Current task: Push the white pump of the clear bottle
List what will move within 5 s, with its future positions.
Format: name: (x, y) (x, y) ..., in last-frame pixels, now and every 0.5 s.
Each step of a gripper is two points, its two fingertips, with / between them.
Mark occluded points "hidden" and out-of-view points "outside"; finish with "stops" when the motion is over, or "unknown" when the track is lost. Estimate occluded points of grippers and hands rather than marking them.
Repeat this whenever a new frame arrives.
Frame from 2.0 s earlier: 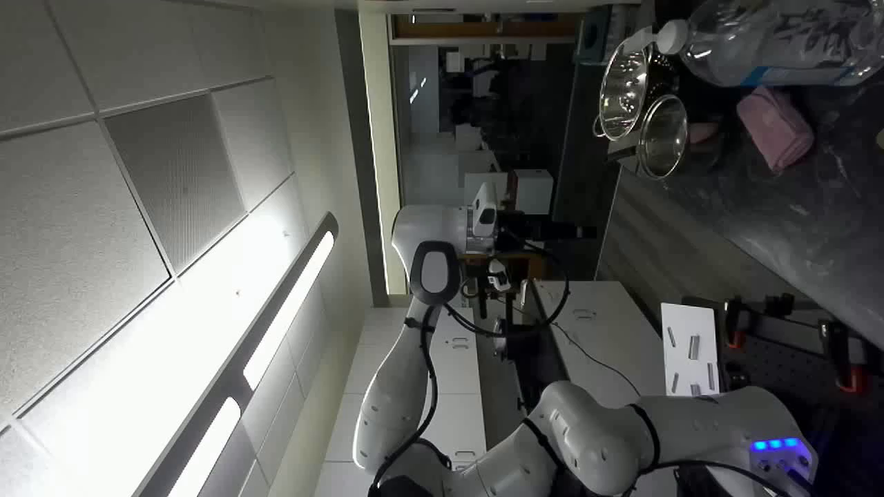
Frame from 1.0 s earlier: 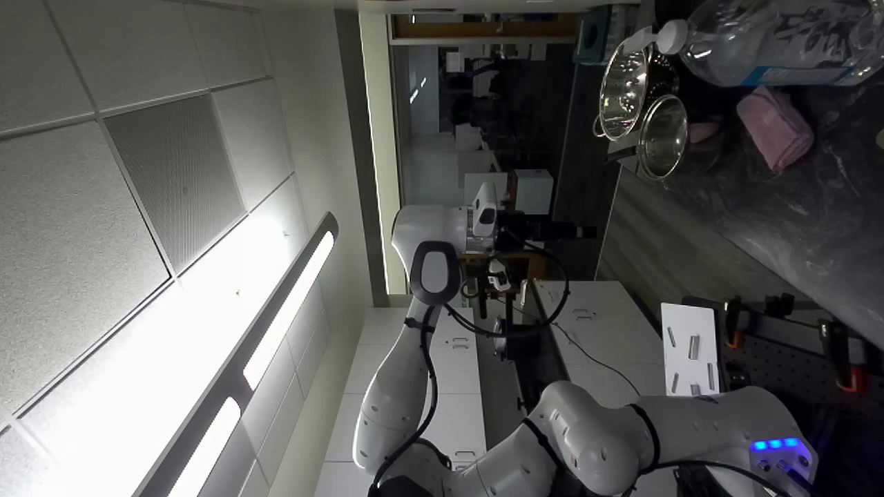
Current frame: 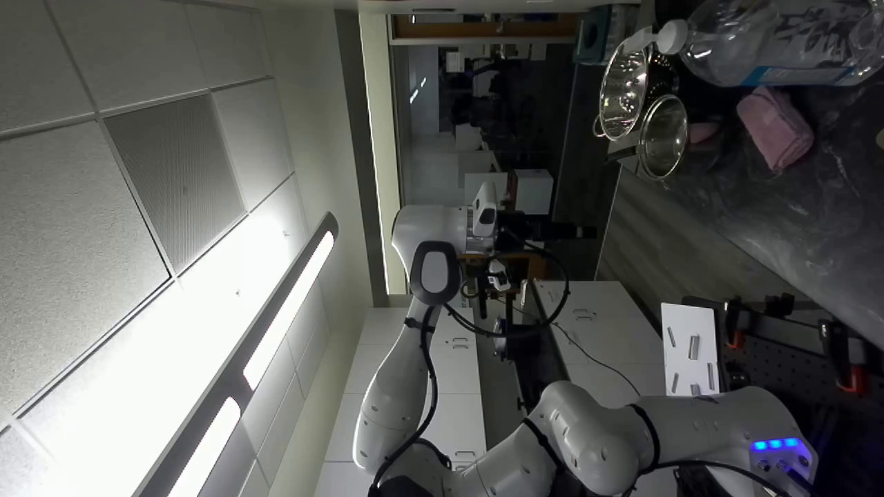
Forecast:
gripper: (594, 231)/(576, 234) (594, 231)/(576, 234) (594, 231)/(576, 234) (594, 231)/(576, 234) (594, 231)/(576, 234) (596, 223)/(577, 226) (602, 197)/(581, 201) (596, 170)/(576, 177) (592, 149)/(578, 156) (585, 142)/(582, 143) (584, 131)/(584, 131)

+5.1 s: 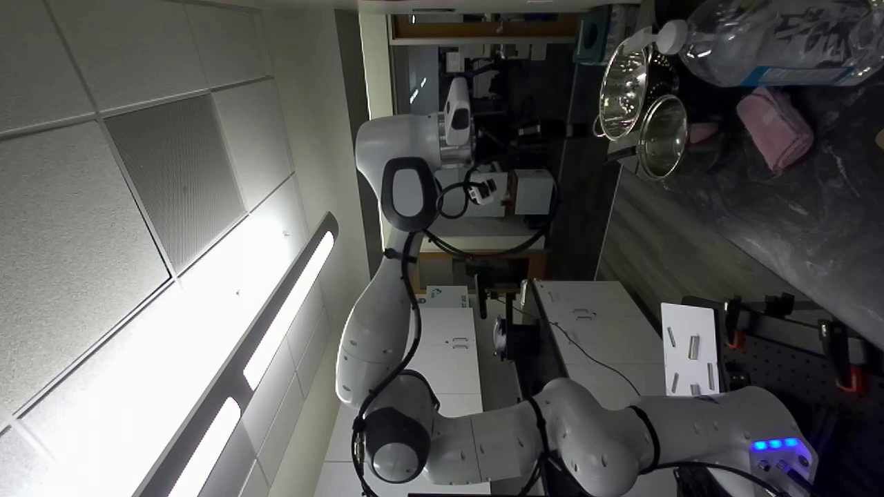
gripper: (585, 129)/(585, 129) (591, 114)/(591, 115) (596, 93)/(596, 94) (605, 72)/(605, 72) (611, 57)/(611, 57) (622, 44)/(622, 45) (626, 39)/(626, 39) (627, 36)/(626, 36) (629, 35)/(629, 36) stops

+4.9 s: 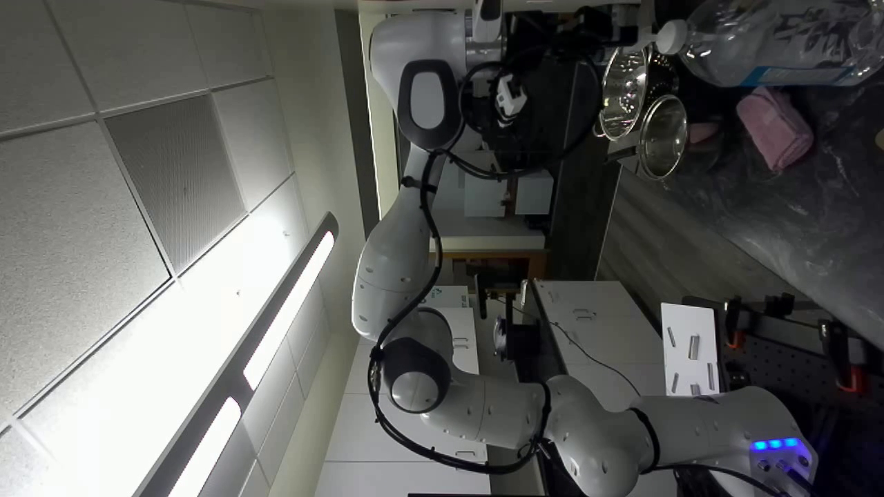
gripper: (636, 33)/(635, 33) (635, 33)/(635, 33) (636, 31)/(636, 31) (638, 27)/(638, 28) (638, 28)/(637, 28) (639, 31)/(639, 31) (641, 31)/(640, 32) (643, 31)/(643, 32) (643, 33)/(643, 33) (642, 39)/(641, 40) (642, 49)/(641, 50)

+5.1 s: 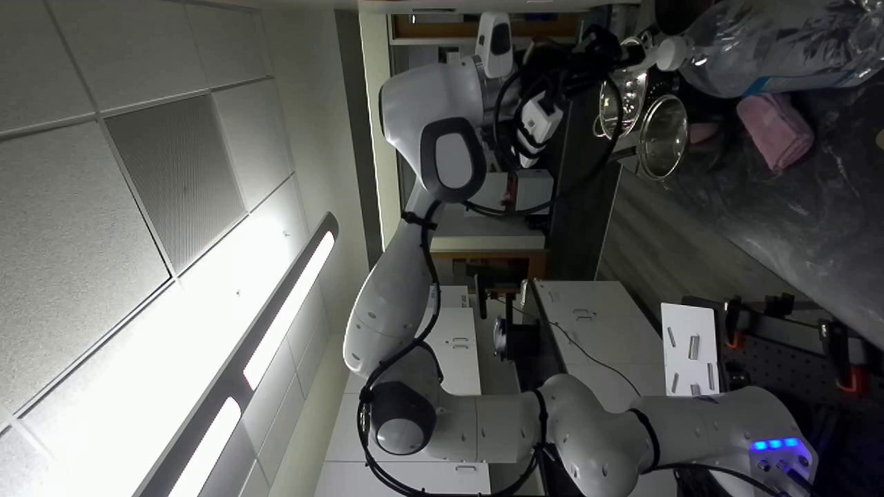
gripper: (641, 51)/(641, 51) (634, 51)/(634, 51) (617, 45)/(616, 46) (591, 66)/(590, 66) (571, 107)/(571, 107) (564, 135)/(560, 146) (586, 165)/(573, 178) (614, 193)/(597, 188) (623, 213)/(607, 199) (625, 220)/(608, 204) (625, 220)/(609, 204)

